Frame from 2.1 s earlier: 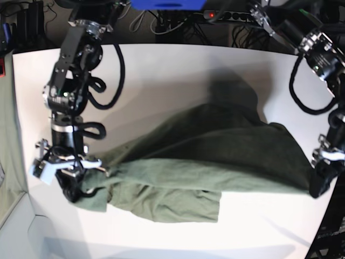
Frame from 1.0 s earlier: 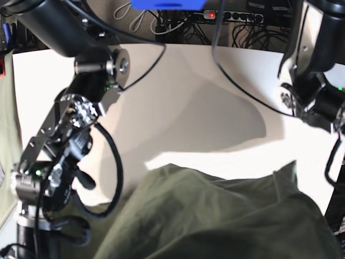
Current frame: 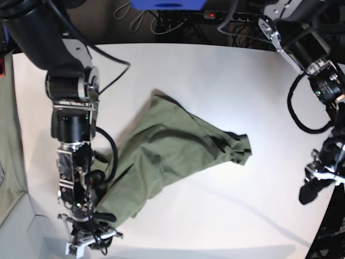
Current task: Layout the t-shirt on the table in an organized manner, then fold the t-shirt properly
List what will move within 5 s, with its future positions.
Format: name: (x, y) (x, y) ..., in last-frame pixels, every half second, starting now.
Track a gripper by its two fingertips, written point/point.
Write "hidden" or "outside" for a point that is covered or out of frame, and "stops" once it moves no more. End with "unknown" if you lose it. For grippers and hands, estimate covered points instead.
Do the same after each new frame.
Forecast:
green t-shirt: (157, 156) (156, 157) (155, 158) (155, 158) (155, 158) (155, 158) (155, 158) (151, 167) (156, 183) (167, 191) (170, 190)
robot's left gripper: (305, 202)/(304, 202) (275, 148)/(261, 152) (197, 121)/(179, 115) (183, 107)/(164, 103) (195, 103)/(180, 106) (186, 111)/(172, 114) (174, 111)/(165, 112) (171, 131)/(171, 131) (194, 222)/(194, 222) outside outside
robot's right gripper: (97, 249)/(93, 248) (85, 229)/(66, 222) (65, 163)/(47, 156) (61, 138)/(44, 130) (62, 137)/(45, 130) (62, 138)/(45, 131) (62, 138)/(45, 131) (62, 138)/(45, 131) (60, 134)/(43, 127) (61, 121)/(44, 114) (66, 116)/(49, 109)

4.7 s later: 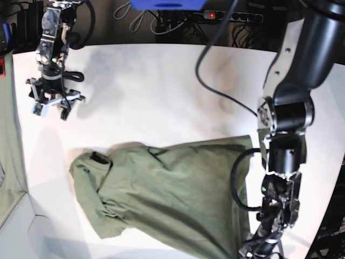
green t-shirt: (171, 192) (169, 188) (169, 188) (169, 188) (169, 188) (170, 188) (171, 186) (172, 184) stops
robot's left gripper: outside outside (273, 186)/(263, 190) (270, 137)/(261, 140) (253, 145)/(242, 146) (249, 149)/(239, 150) (242, 137)/(241, 137) (252, 152)/(251, 152) (250, 174)/(249, 175) (258, 175)/(249, 180) (275, 165)/(264, 169)
robot's right gripper: (65, 120)/(48, 114) (66, 111)/(49, 105) (69, 116)/(52, 109) (73, 116)/(56, 109) (73, 115)/(56, 109) (72, 115)/(55, 109) (69, 122)/(52, 116) (69, 129)/(51, 123) (76, 132)/(58, 127) (74, 130)/(56, 124) (75, 130)/(57, 124)

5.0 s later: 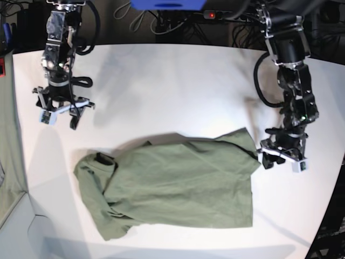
green t-shirt: (170, 183) (170, 183) (170, 183) (170, 183) (170, 183) (170, 183) (170, 183) (170, 183) (173, 182) (206, 163) (212, 159)
robot's left gripper: (275, 165)/(264, 169) (265, 162)/(254, 166) (257, 174)/(246, 176) (259, 174)/(248, 176) (268, 172)/(257, 176) (268, 171)/(256, 173) (261, 170)/(249, 172) (252, 171)/(251, 171) (266, 153)/(265, 153) (308, 113)/(307, 113) (319, 109)/(318, 110)
robot's right gripper: (75, 130)/(57, 124) (75, 130)/(57, 124) (75, 132)/(57, 126) (75, 132)/(57, 126) (73, 132)/(55, 127) (73, 132)/(55, 127) (73, 132)/(55, 127) (73, 132)/(55, 127) (70, 142)/(52, 136) (105, 140)/(86, 139) (122, 119)/(103, 121)

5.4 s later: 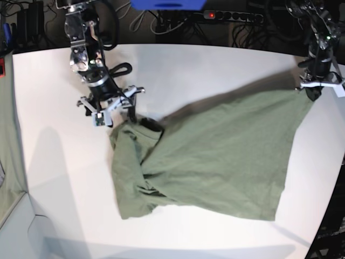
robot's left gripper: (313, 101)/(312, 102) (309, 94)/(308, 94) (309, 95)/(309, 96) (313, 94)/(312, 94) (322, 92)/(322, 92) (335, 110)/(334, 110) outside (340, 134)/(340, 134) (341, 133)/(340, 133) (344, 141)/(343, 141) outside
robot's right gripper: (134, 123)/(115, 125) (134, 134)/(114, 137) (137, 134)/(124, 135) (111, 173)/(110, 173) (99, 229)/(98, 229) (86, 244)/(85, 244) (88, 214)/(72, 213) (129, 141)/(107, 142) (134, 139)/(113, 139) (132, 143)/(131, 143) (116, 177)/(115, 177)

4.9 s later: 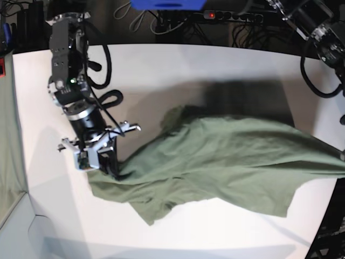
green t-shirt: (217, 163) (215, 159) (216, 161) (216, 162) (218, 165) (220, 169) (222, 170) (221, 165) (217, 165) stops
robot's right gripper: (116, 175)/(115, 176) (134, 180)/(133, 180) (157, 180)/(143, 184) (145, 150)/(126, 154) (141, 156)/(124, 158) (113, 188)/(113, 188) (120, 172)/(120, 172) (120, 172)/(106, 175) (137, 153)/(115, 155) (160, 126)/(139, 128) (162, 136)/(142, 138)

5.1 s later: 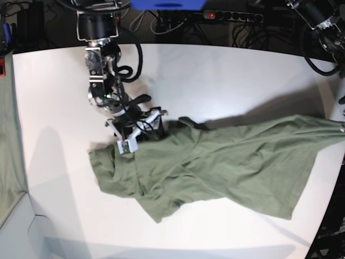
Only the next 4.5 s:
green t-shirt: (215, 165) (215, 165) (215, 165) (216, 160) (216, 152) (216, 142) (212, 135) (210, 132) stops
robot's left gripper: outside outside outside outside outside (344, 116)/(344, 116) outside outside/(344, 113) outside/(340, 112) (344, 112)/(338, 123)
robot's right gripper: (160, 136)/(143, 138) (154, 134)/(141, 135) (151, 137)/(145, 137) (139, 131)/(138, 131) (117, 115)/(115, 115) (140, 73)/(139, 74) (131, 49)/(130, 49) (148, 35)/(147, 35) (144, 34)/(132, 36) (118, 75)/(103, 77)

